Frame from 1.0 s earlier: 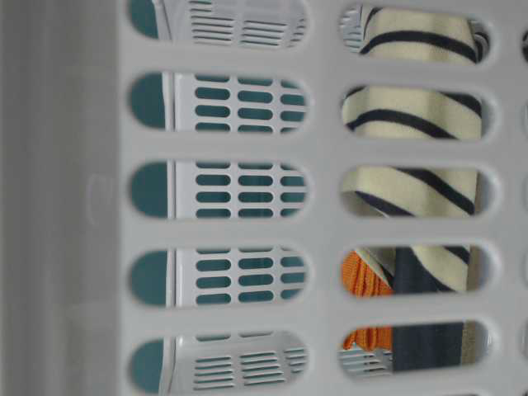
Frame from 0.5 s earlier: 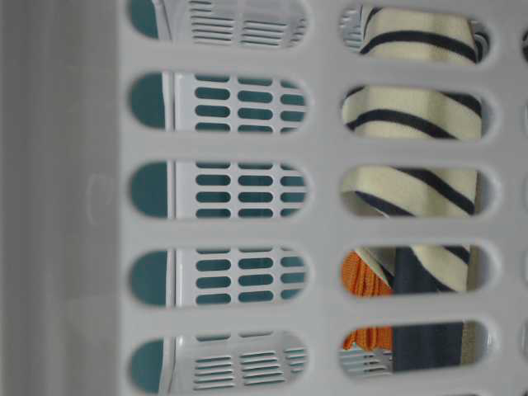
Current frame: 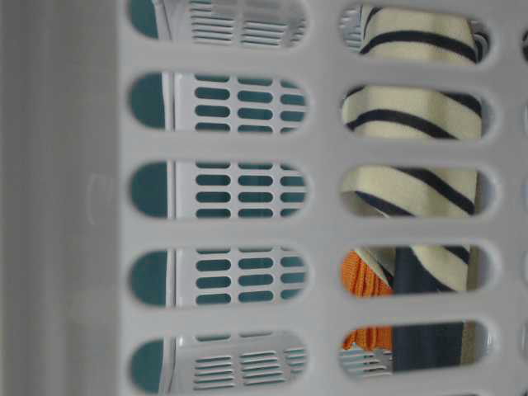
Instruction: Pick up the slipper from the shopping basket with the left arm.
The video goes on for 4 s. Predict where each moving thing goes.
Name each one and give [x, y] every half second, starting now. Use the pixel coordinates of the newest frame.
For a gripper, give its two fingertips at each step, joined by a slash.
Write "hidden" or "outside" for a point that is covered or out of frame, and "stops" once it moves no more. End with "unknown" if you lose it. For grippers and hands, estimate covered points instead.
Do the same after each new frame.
navy slipper with striped bow: [424, 198] [424, 198] [424, 198] [430, 198] [423, 198] [111, 219] [83, 229] [87, 239] [87, 239]
black robot gripper: outside [248, 59]/[269, 149] [318, 115]/[321, 153] [440, 132]/[429, 157] [427, 143]/[423, 157] [111, 148]/[107, 163] [80, 158]/[76, 173] [82, 168]/[78, 183] [82, 168]/[78, 183]

